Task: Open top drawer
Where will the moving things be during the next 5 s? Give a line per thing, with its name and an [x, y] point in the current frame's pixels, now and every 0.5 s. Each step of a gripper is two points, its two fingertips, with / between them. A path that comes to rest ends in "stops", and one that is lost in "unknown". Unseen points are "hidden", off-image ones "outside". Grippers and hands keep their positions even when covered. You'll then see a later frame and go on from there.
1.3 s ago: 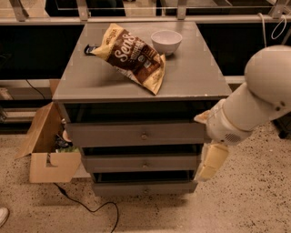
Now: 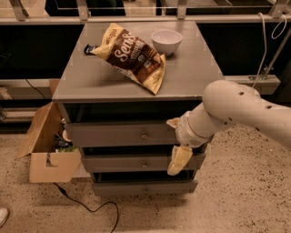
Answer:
gray top drawer: [142, 124] [142, 124] [142, 124] [142, 124] [142, 124] [142, 125] [142, 128] [142, 130] stops
robot gripper with yellow fingers: [167, 122]/[170, 174] [160, 116]/[163, 165] [156, 113]/[160, 159] [154, 112]/[158, 155] [156, 113]/[160, 155] [162, 117]/[163, 147] [165, 123]/[165, 143] [165, 127]/[166, 143] [165, 128]/[166, 143] [165, 129]/[166, 144] [167, 129]/[168, 147]

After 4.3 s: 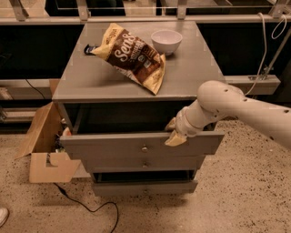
gray top drawer: [142, 131] [142, 131] [142, 131] [142, 131] [142, 131] [142, 133] [143, 137] [143, 140] stops
robot gripper with yellow fingers: [165, 129]/[166, 144] [166, 129]/[167, 145] [168, 129]/[169, 149] [180, 118]/[184, 162] [182, 122]/[186, 160] [182, 130]/[184, 155] [183, 139]/[185, 154] [183, 143]/[185, 158] [183, 146]/[185, 161] stops

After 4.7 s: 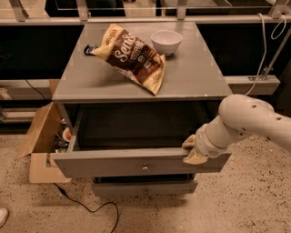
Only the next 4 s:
gray top drawer: [143, 141] [143, 141] [143, 142] [143, 143] [143, 144] [143, 145] [143, 146] [143, 149] [143, 149]
robot gripper with yellow fingers: [183, 146]/[184, 161] [183, 146]/[183, 161] [182, 147]/[183, 162] [182, 148]/[185, 174] [182, 150]/[186, 176] [184, 151]/[186, 173] [185, 153]/[187, 170] [189, 154]/[193, 177] [196, 143]/[202, 181]

